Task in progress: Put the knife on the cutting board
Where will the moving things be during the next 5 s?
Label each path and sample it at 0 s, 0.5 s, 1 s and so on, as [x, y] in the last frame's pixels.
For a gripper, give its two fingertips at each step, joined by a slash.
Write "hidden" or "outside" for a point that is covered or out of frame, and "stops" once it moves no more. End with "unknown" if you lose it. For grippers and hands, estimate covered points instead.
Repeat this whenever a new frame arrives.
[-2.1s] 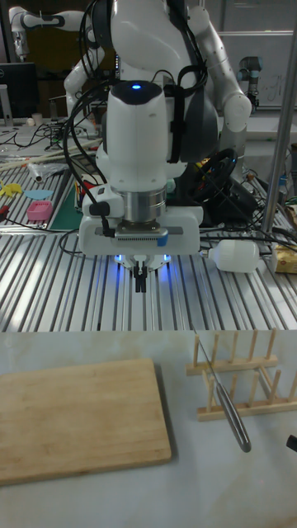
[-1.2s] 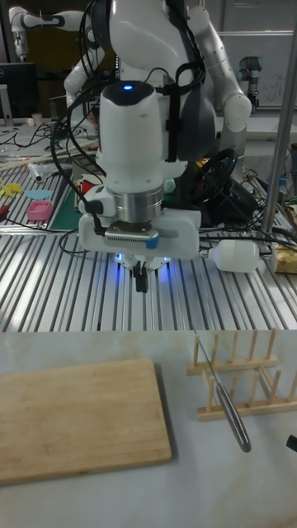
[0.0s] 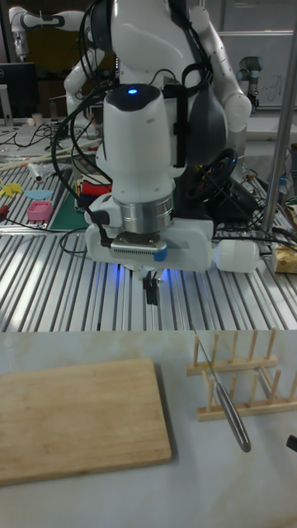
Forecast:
robot gripper: [149, 303]/[155, 304] [151, 304]/[156, 305] [157, 309]/[162, 310] [165, 318]/[171, 319] [176, 332]/[182, 333] [189, 351]/[195, 352] [193, 360]/[203, 361] [190, 361]/[210, 364] [177, 359]/[224, 366] [181, 362]/[228, 368] [184, 364]/[233, 370]

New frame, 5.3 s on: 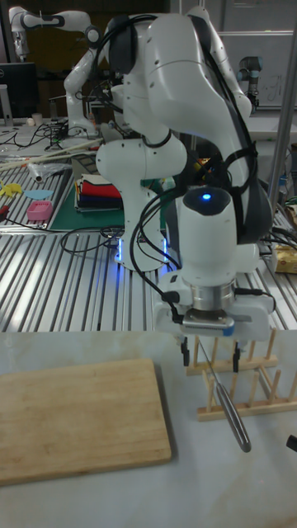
robot gripper: [187, 366]/[236, 372] [186, 370]/[235, 375] [185, 375]/[234, 378] [184, 377]/[232, 380] [182, 377]/[230, 380] [182, 377]/[230, 380] [183, 376]/[230, 380] [187, 372]/[233, 376] [190, 373]/[231, 376] [194, 373]/[228, 376] [198, 374]/[226, 375]

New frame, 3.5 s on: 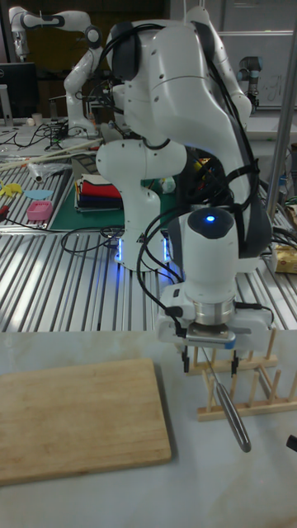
steel cleaver knife: [221, 393] [221, 392] [221, 392] [222, 392] [222, 392] [222, 392] [223, 392] [223, 388] [224, 381] [221, 375] [207, 368]
robot gripper: [187, 372]/[233, 376] [190, 373]/[231, 376] [194, 373]/[228, 376] [198, 374]/[226, 375] [202, 374]/[224, 375] [206, 375]/[221, 374] [210, 375]/[219, 374] [213, 372]/[219, 371] [215, 363]/[221, 363] [214, 357]/[220, 357] [201, 351]/[207, 352]

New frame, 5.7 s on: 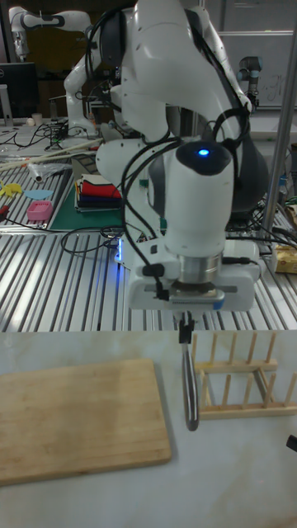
steel cleaver knife: [187, 360] [167, 381] [152, 400] [145, 415] [141, 420] [138, 425] [134, 430] [131, 436] [127, 441] [129, 444] [131, 449]
robot gripper: [182, 343]/[188, 343] [162, 362]/[168, 362] [146, 380]/[152, 380] [139, 395]/[147, 394] [134, 401]/[151, 398] [130, 407]/[155, 403] [125, 413]/[158, 407] [120, 419]/[162, 412] [115, 425]/[166, 416] [113, 431]/[163, 423] [109, 438]/[160, 433]

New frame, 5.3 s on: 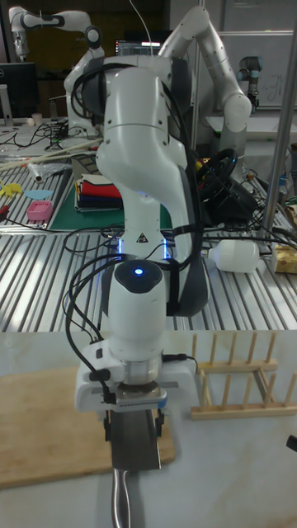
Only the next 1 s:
robot gripper: [108, 441]/[159, 436] [110, 421]/[161, 417] [111, 402]/[163, 399]

